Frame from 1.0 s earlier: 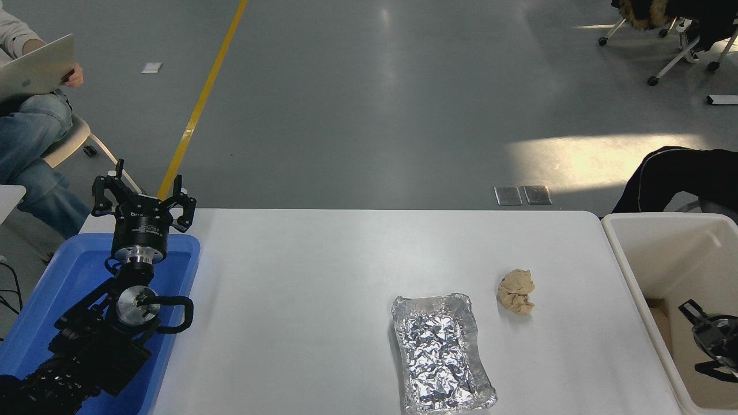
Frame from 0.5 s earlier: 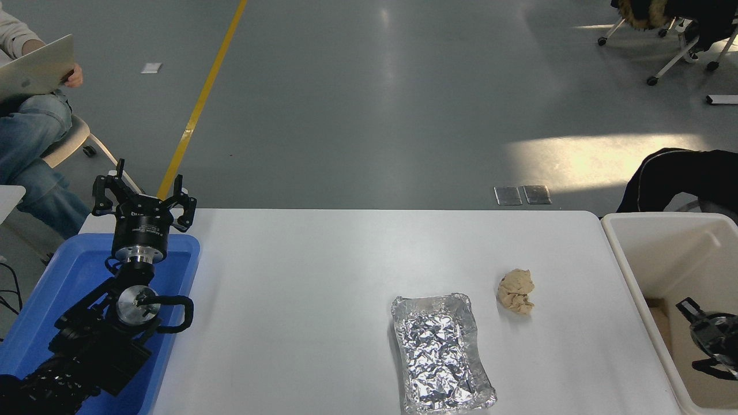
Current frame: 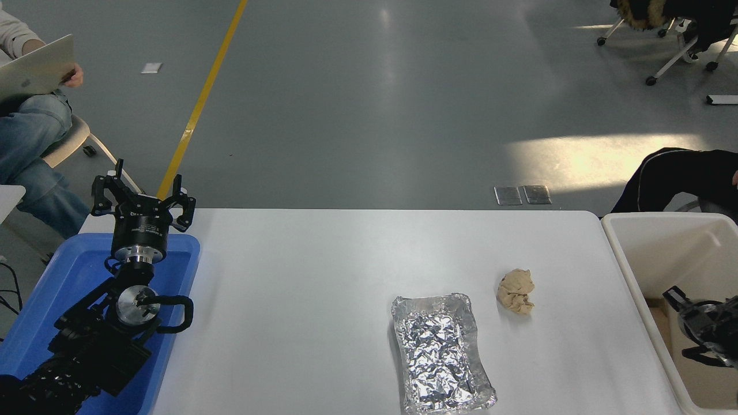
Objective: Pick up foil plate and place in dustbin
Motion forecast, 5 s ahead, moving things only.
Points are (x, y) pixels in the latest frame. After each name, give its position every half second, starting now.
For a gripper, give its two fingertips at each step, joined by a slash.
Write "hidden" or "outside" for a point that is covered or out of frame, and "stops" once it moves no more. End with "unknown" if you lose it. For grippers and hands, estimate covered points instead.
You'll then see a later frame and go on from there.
robot's right gripper: (692, 316)/(692, 316) (691, 283)/(714, 310) (649, 239)/(687, 262) (583, 204)/(635, 219) (529, 197)/(588, 206) (513, 213)/(570, 220) (496, 267)/(546, 277) (457, 319)/(499, 327) (445, 343)/(482, 349) (463, 348)/(463, 348) (467, 351)/(467, 351)

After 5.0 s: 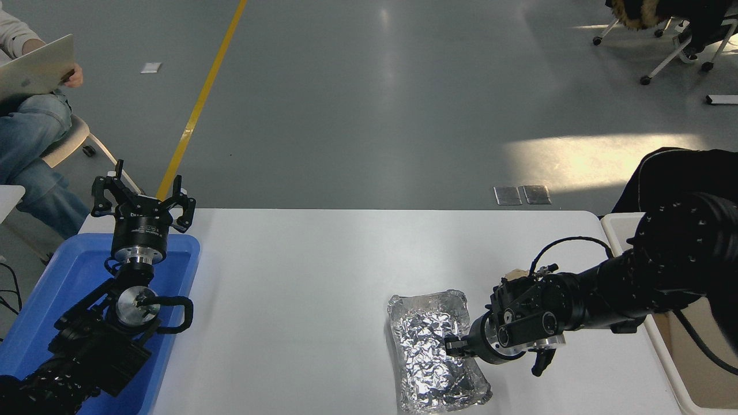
silver foil plate: (436, 352) (455, 325) (464, 253) (471, 217) (514, 222) (599, 221) (687, 256) (709, 295) hidden hidden hidden
robot's right gripper: (467, 351)/(467, 351) (487, 327)/(487, 327) (507, 241)/(507, 241) (508, 209)/(508, 209) (557, 225)/(557, 225) (646, 239)/(646, 239) (734, 284)/(734, 284) outside (729, 300)/outside (658, 266)/(698, 299) (560, 222)/(608, 240)

